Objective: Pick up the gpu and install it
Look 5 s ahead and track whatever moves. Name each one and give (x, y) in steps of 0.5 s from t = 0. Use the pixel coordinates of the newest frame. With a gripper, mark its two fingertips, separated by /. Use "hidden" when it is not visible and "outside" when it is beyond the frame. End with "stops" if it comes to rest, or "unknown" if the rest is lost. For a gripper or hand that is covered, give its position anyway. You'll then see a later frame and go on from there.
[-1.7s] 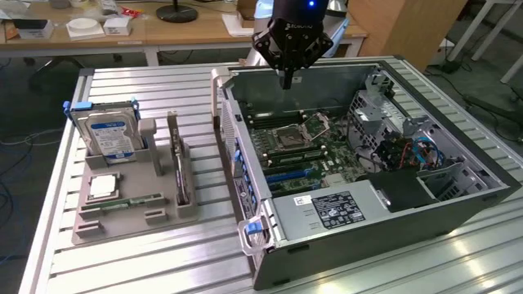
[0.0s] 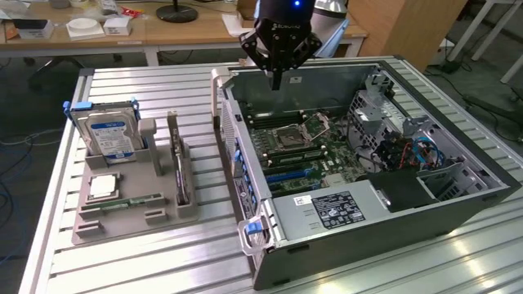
gripper: (273, 88)/(273, 88) (270, 88)/(270, 88) (266, 89)/(266, 89) (262, 89)/(262, 89) (259, 89)/(259, 89) (256, 90)/(255, 90) (253, 90)/(252, 90) (249, 90)/(249, 90) (246, 90)/(246, 90) (243, 91)/(243, 91) (239, 91)/(239, 91)

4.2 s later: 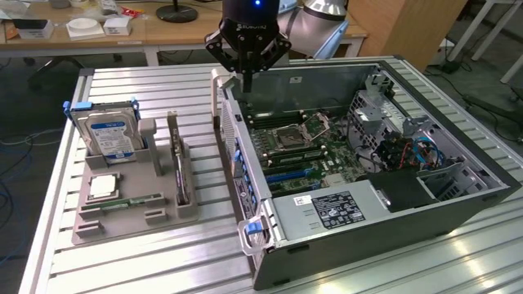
gripper: (245, 90)/(245, 90) (241, 91)/(241, 91) (238, 91)/(238, 91) (235, 91)/(235, 91) (231, 92)/(231, 92) (227, 92)/(227, 92) (224, 92)/(223, 92) (220, 93)/(220, 93) (216, 93)/(216, 93) (212, 93)/(212, 93) (208, 94)/(208, 94)

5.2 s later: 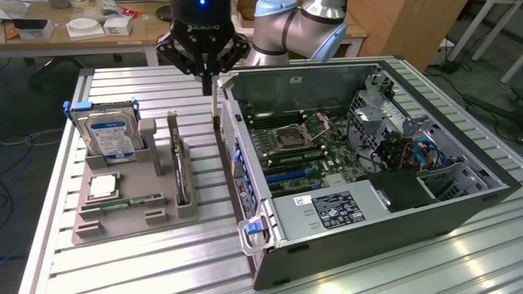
gripper: (207, 94)/(207, 94) (202, 94)/(202, 94) (198, 95)/(198, 95) (195, 95)/(194, 95) (190, 95)/(190, 95) (186, 96)/(185, 96) (181, 96)/(180, 96) (175, 97)/(175, 97) (170, 97)/(170, 97) (165, 98)/(165, 98) (161, 98)/(161, 98)

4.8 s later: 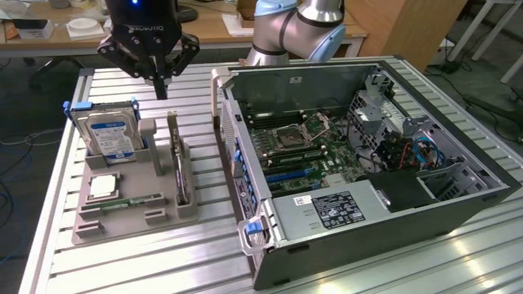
gripper: (162, 98)/(162, 98) (161, 98)/(161, 98) (161, 98)/(161, 98) (161, 98)/(161, 98) (165, 98)/(157, 98) (171, 97)/(151, 98) (175, 96)/(146, 98) (175, 97)/(146, 100) (175, 101)/(147, 104) (176, 105)/(147, 108) (176, 108)/(148, 111)

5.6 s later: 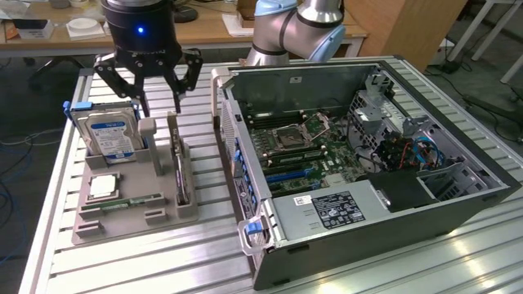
gripper: (177, 112)/(149, 115) (178, 113)/(151, 117) (179, 116)/(152, 119) (180, 119)/(153, 123) (180, 122)/(154, 126) (181, 125)/(154, 129) (181, 128)/(155, 132) (181, 131)/(156, 135) (182, 133)/(156, 137) (182, 136)/(157, 140) (183, 139)/(157, 142)

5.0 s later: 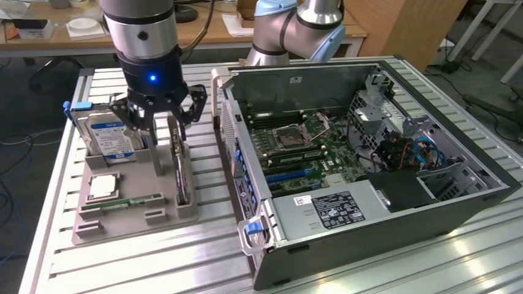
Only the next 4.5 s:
gripper: (183, 139)/(157, 142) (183, 141)/(158, 145) (183, 144)/(158, 148) (184, 147)/(159, 150) (184, 149)/(160, 153) (184, 151)/(160, 155) (185, 152)/(161, 156) (185, 155)/(161, 159) stops

